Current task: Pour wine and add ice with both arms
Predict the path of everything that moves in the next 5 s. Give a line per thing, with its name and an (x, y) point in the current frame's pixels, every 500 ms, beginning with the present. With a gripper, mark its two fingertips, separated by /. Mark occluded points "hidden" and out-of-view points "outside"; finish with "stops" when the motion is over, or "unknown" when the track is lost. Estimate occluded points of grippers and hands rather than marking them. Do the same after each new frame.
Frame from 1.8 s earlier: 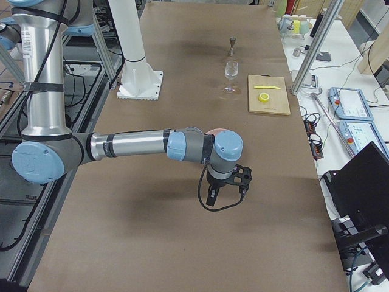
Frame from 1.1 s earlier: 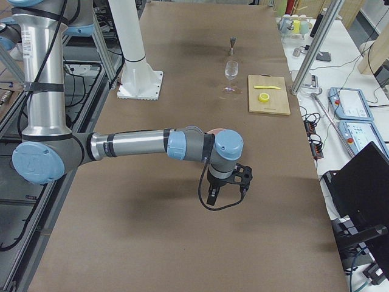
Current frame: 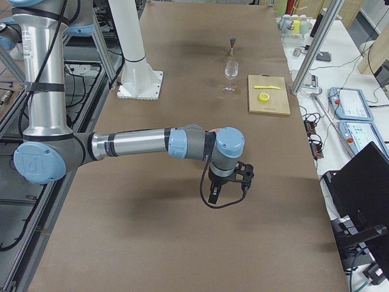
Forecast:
robot's left gripper: outside outside outside outside outside/(226, 5) (213, 19)/(218, 25) (204, 30)/(209, 37) (206, 33)/(212, 40) (210, 35)/(216, 41) (214, 34)/(221, 40) (218, 35)/(225, 41)

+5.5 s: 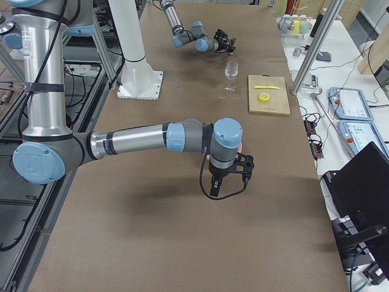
metal jigger: (232, 46) (232, 46) (232, 46) (235, 43) (237, 39) (239, 36) (240, 34) (242, 31) (240, 33) (235, 38) (230, 44)
robot's left gripper: (220, 33)/(228, 40) (221, 33)/(228, 40) (222, 33)/(230, 40) (225, 34)/(230, 38) (229, 33)/(231, 35) (236, 22)/(238, 24) (242, 17)/(244, 18) (243, 21)/(243, 22) (236, 33)/(235, 34) (232, 36)/(232, 38) (228, 41)/(227, 42)

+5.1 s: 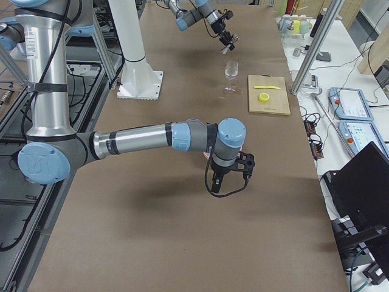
metal jigger: (230, 44) (228, 42) (226, 44) (223, 48) (221, 50) (220, 51) (219, 52) (221, 49) (223, 46) (225, 43) (226, 44)
robot's left gripper: (228, 41)/(227, 43) (226, 39)/(224, 41) (224, 40)/(223, 42) (221, 46)/(219, 49) (219, 50)/(218, 52) (217, 50)/(215, 53) (216, 48)/(215, 51) (218, 43)/(216, 46) (219, 41)/(217, 44) stops
robot's right gripper: (219, 169)/(215, 190) (223, 166)/(220, 186) (225, 164)/(222, 183) (225, 162)/(222, 182) stops

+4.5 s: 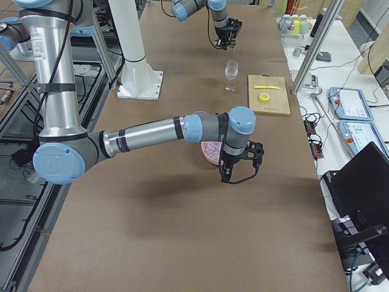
metal jigger: (225, 43) (226, 44) (226, 44) (226, 44) (227, 43) (226, 41) (229, 38) (236, 33) (242, 28) (238, 31) (231, 36)
robot's left gripper: (221, 39)/(219, 43) (222, 40)/(220, 44) (223, 39)/(221, 43) (224, 39)/(222, 42) (224, 38)/(222, 42) (223, 36)/(221, 39) (232, 30)/(230, 34) (238, 25)/(238, 28) (239, 19)/(240, 22) (236, 20)/(237, 21) (228, 27)/(228, 29)
robot's right gripper: (227, 161)/(224, 181) (227, 161)/(224, 180) (227, 162)/(224, 181) (227, 161)/(224, 181) (228, 161)/(225, 180) (229, 159)/(226, 178) (231, 157)/(228, 176) (233, 155)/(231, 174) stops

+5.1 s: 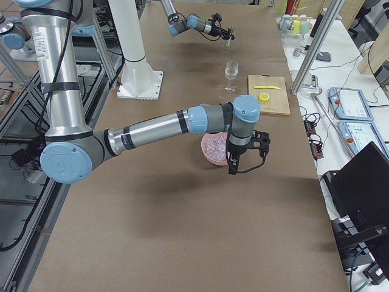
metal jigger: (230, 36) (229, 38) (228, 40) (227, 41) (227, 42) (227, 43) (227, 44) (227, 44) (227, 44) (226, 45) (226, 47)
robot's left gripper: (227, 28)/(228, 30) (225, 30)/(226, 31) (224, 32)/(225, 33) (224, 32)/(225, 34) (225, 33)/(226, 35) stops

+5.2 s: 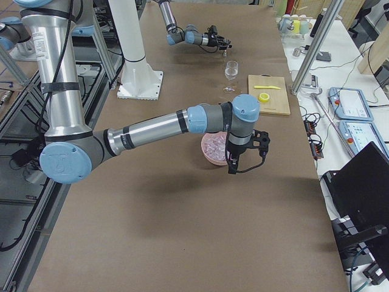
robot's left gripper: (223, 34)/(225, 38) (221, 32)/(224, 40) (219, 34)/(222, 42) (216, 34)/(218, 41) (211, 31)/(212, 39) (207, 31)/(208, 38) (203, 20)/(204, 27) (213, 9)/(213, 18) (229, 4)/(229, 12) (232, 0)/(233, 9) (232, 0)/(233, 8)
robot's right gripper: (233, 153)/(231, 172) (233, 153)/(231, 172) (232, 154)/(231, 173) (232, 154)/(230, 174) (232, 154)/(230, 174) (232, 155)/(230, 174) (231, 152)/(230, 171) (222, 131)/(225, 148) (219, 129)/(223, 143) (223, 138)/(228, 151) (221, 140)/(227, 153)

